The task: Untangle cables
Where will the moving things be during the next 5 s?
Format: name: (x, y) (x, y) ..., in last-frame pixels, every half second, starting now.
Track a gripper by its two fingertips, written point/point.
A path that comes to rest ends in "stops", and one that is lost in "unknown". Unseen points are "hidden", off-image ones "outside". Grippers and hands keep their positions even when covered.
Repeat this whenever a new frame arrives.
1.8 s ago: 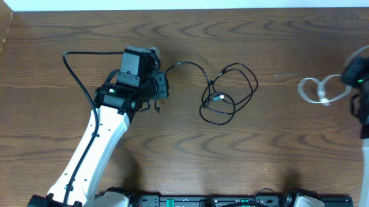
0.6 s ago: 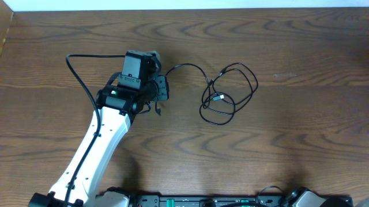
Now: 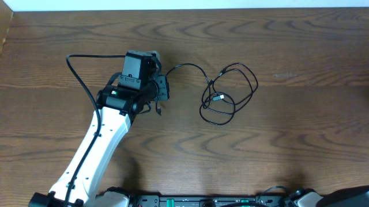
long black USB cable: (199, 95) (201, 95) (201, 95) (201, 95) (201, 95) (201, 96) (202, 96) (200, 97) (198, 98) (196, 100) (196, 102)
robot's left gripper: (162, 84)/(163, 84) (165, 84)/(166, 84) (165, 84)/(166, 84) (166, 84)/(167, 84) (166, 85)/(167, 84) (166, 85)/(167, 85) (168, 86)/(169, 85) (167, 86)/(168, 86) (160, 90)/(161, 90) (155, 96)/(156, 96) (154, 100)/(155, 100)
robot's right gripper: outside outside outside outside outside outside (351, 84)/outside (298, 86)/(331, 85) (271, 94)/(299, 96) (230, 113)/(253, 106) (226, 117)/(249, 108)

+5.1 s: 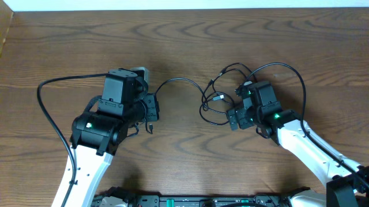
long black USB cable: (196, 102) (196, 102) (196, 102) (196, 102) (196, 102) (196, 102) (196, 102) (197, 100) (199, 95) (201, 90) (207, 82)
coiled black cable: (233, 87) (233, 87) (233, 87) (233, 87) (233, 87) (233, 87) (233, 87) (233, 86) (234, 83) (235, 80) (240, 76)
robot's right gripper: (227, 115)/(251, 106) (228, 108)/(253, 99) (227, 106)/(252, 97) (225, 103)/(250, 94) (223, 106)/(247, 97) (223, 104)/(246, 96) (223, 104)/(246, 95) (226, 107)/(244, 100) (234, 104)/(234, 104) (237, 72)/(237, 72) (263, 55)/(263, 55)

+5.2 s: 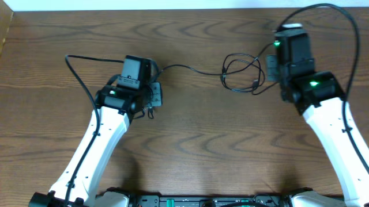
long black USB cable: (210, 78) (182, 101) (173, 90) (188, 105) (204, 120) (219, 135) stops
coiled black cable: (243, 73) (248, 78) stops
robot's left gripper: (151, 92)/(153, 92) (110, 91)/(112, 91) (125, 90)/(126, 90) (158, 94)/(160, 93) (179, 83)/(182, 83) (186, 85)/(189, 85) (173, 90)/(181, 90) (170, 93)/(178, 93) (169, 95)/(177, 94) (168, 96)/(176, 96) (167, 97)/(175, 97)
robot's right gripper: (286, 57)/(286, 57) (328, 61)/(328, 61) (295, 61)/(295, 61) (270, 70)/(271, 70) (253, 76)/(254, 76) (245, 86)/(247, 86) (245, 101)/(254, 99) (233, 132)/(242, 131) (231, 140)/(243, 141) (228, 143)/(237, 144) (231, 144)/(240, 146)

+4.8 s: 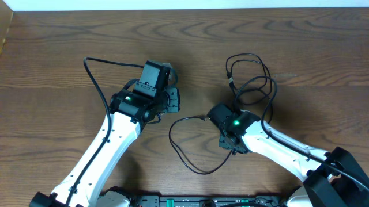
long black USB cable: (217, 135) (217, 135) (217, 135) (210, 124) (226, 98) (266, 82) (285, 76) (287, 81) (298, 85) (309, 65) (337, 70)
robot's right gripper: (229, 142)/(238, 144) (233, 145)/(241, 147) (232, 144)/(236, 145) (221, 123)/(221, 123) (251, 84)/(251, 84) (278, 52)/(278, 52) (317, 41)/(317, 41) (310, 42)/(310, 42) (338, 43)/(338, 43) (345, 19)/(345, 19) outside

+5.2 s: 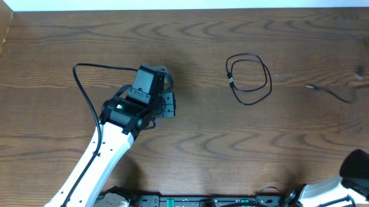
long black USB cable: (352, 83) (356, 89) (360, 95) (362, 98) (364, 100) (363, 121) (359, 133) (359, 133) (359, 136) stops

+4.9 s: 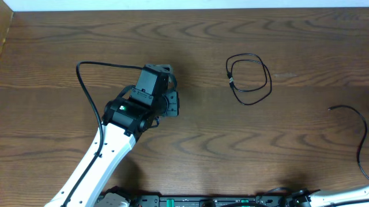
long black USB cable: (359, 138) (359, 138) (359, 138) (358, 135) (357, 132) (357, 132) (357, 132) (356, 129) (350, 112) (343, 90) (356, 90)

